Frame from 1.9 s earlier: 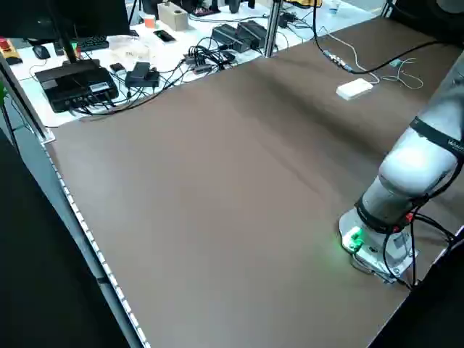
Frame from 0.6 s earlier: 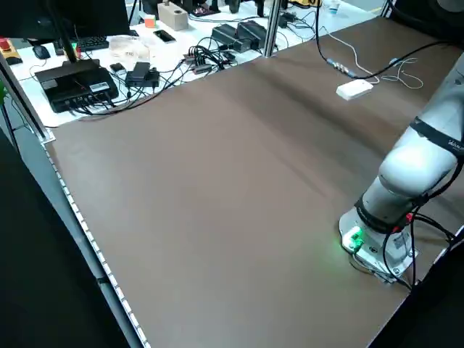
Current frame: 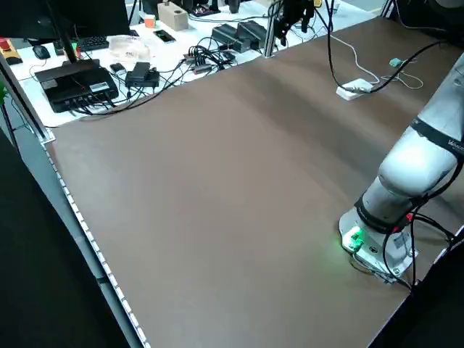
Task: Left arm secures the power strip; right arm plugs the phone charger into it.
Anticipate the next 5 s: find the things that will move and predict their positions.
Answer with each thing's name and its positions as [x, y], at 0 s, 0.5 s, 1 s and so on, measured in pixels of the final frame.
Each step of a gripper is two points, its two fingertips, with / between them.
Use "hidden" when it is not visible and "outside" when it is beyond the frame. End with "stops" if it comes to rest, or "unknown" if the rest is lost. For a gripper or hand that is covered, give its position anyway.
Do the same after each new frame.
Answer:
left gripper: [283, 45]/[304, 32] [300, 54]/[320, 42] [317, 64]/[336, 52] [331, 73]/[350, 61] [338, 81]/[357, 70] [346, 88]/[365, 78] [351, 94]/[369, 84] [350, 95]/[368, 86] [350, 95]/[366, 87] stops
right gripper: outside outside outside [391, 53]/[409, 59] [391, 55]/[407, 62] [390, 57]/[405, 65] [390, 58]/[403, 67] [390, 59]/[402, 66] stops

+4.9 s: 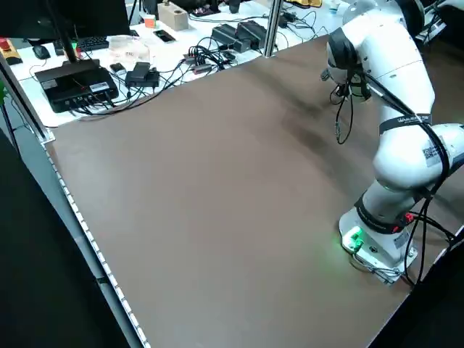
right gripper: [392, 60]/[399, 65] [388, 58]/[396, 63] [381, 59]/[389, 65] [374, 63]/[382, 68] [367, 68]/[375, 73] [363, 71]/[371, 76] [361, 73]/[369, 78] stops

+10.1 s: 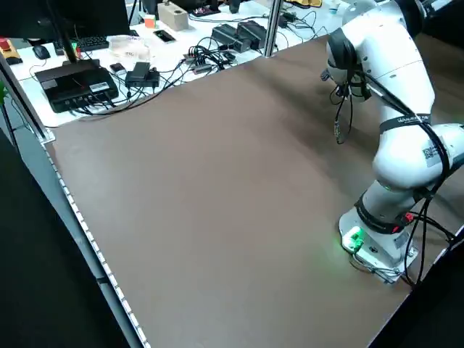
left gripper: [350, 94]/[363, 88] [350, 94]/[363, 88] [350, 94]/[362, 88] [349, 92]/[360, 87] [349, 91]/[358, 87] [341, 83]/[348, 80] [321, 66]/[325, 65] [293, 48]/[296, 48] [258, 33]/[262, 32] outside outside
right gripper: [358, 80]/[366, 85] [357, 78]/[368, 86] [358, 74]/[372, 83] [364, 64]/[378, 73] [370, 55]/[385, 64] [373, 50]/[388, 59] outside outside outside outside outside

